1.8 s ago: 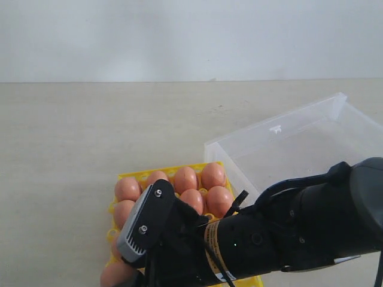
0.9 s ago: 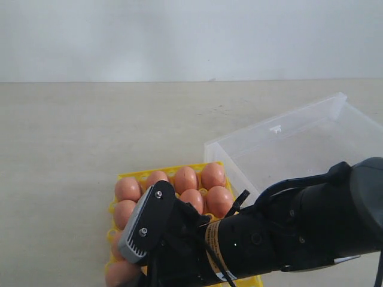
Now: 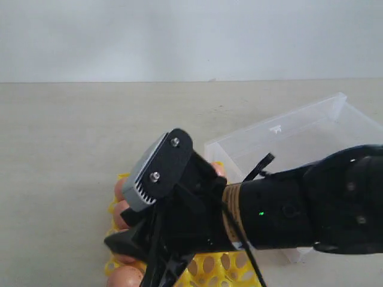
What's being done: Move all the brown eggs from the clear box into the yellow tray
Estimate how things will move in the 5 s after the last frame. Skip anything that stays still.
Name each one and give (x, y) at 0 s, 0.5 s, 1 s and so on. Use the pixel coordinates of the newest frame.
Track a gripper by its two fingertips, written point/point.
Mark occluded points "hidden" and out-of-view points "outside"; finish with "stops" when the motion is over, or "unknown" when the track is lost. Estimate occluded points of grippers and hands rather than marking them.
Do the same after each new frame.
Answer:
robot's right gripper: (109, 244)/(123, 220) (245, 85)/(245, 85) outside outside (348, 76)/(348, 76) (284, 141)/(283, 141) (278, 163)/(273, 139) (308, 203)/(302, 178) (301, 214)/(294, 194) (289, 217)/(287, 198) (288, 199)/(289, 179)

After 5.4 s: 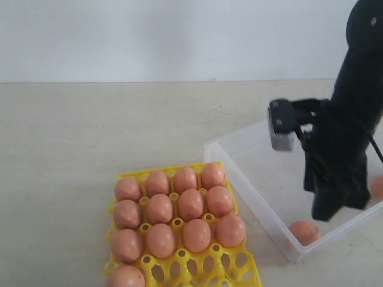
brown egg: (303, 234) (303, 234) (303, 234) (307, 231) (302, 222) hidden hidden hidden hidden (269, 16) (167, 124)
robot's right gripper: (315, 212)/(308, 187) (325, 244)/(314, 217) (309, 234)/(301, 208) (310, 248)/(302, 223) (307, 243)/(303, 221) (264, 211)/(277, 199) (253, 187)/(272, 181) (296, 158)/(321, 155) (327, 48)/(350, 60) outside/(262, 10) (122, 155)/(147, 135)

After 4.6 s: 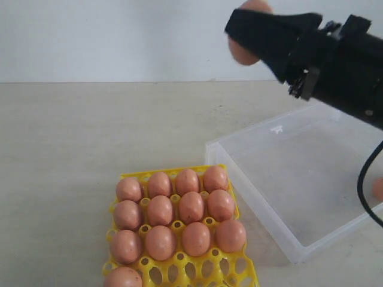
brown egg: (251, 32) (145, 147) (130, 219) (130, 258) (147, 263) (156, 265) (158, 267) (160, 270) stops
robot's right gripper: (227, 23)/(240, 32) (119, 161)/(145, 140) (110, 233)/(131, 215) (112, 277)/(131, 255) outside/(156, 265) (141, 283)/(157, 255) outside/(159, 254) (136, 286)/(157, 247) (122, 236)/(147, 199) (197, 24)/(197, 24) outside

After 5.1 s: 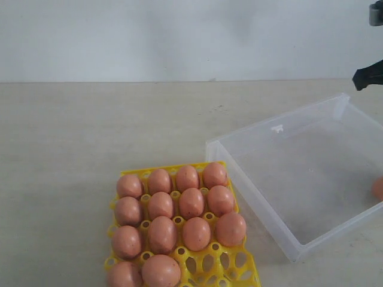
clear plastic box: (318, 172) (318, 172) (318, 172) (318, 172) (318, 172) (319, 172) (319, 173) (319, 173) (320, 173) (326, 174) (327, 174)
robot's right gripper: outside (337, 154)/(350, 145) (361, 149)/(366, 130) (345, 148)/(346, 129) outside outside outside outside outside outside outside

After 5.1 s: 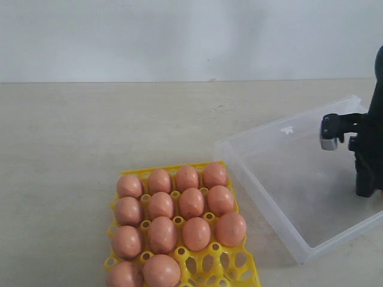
brown egg: hidden (382, 192) (382, 192) (382, 192) hidden hidden hidden (371, 170) hidden hidden hidden
clear plastic box: (327, 174) (327, 174) (327, 174) (327, 174) (333, 176) (341, 180) stops
robot's right gripper: (363, 196)/(362, 188) (325, 164)/(326, 164) (364, 178)/(369, 158) outside outside outside outside (347, 177)/(358, 168) (347, 162)/(347, 161) (345, 178)/(358, 170) (367, 164)/outside

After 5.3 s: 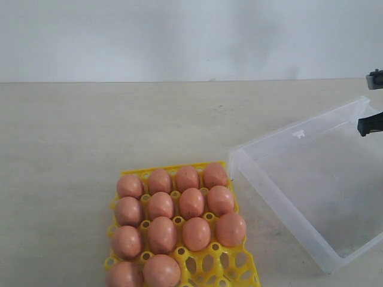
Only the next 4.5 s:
brown egg: hidden hidden hidden hidden hidden hidden hidden (355, 29) (361, 13) (366, 1)
clear plastic box: (344, 181) (344, 181) (344, 180) (344, 173) stops
robot's right gripper: outside outside outside outside (381, 181)/outside (379, 174)/outside (336, 96)/(360, 98) outside outside outside

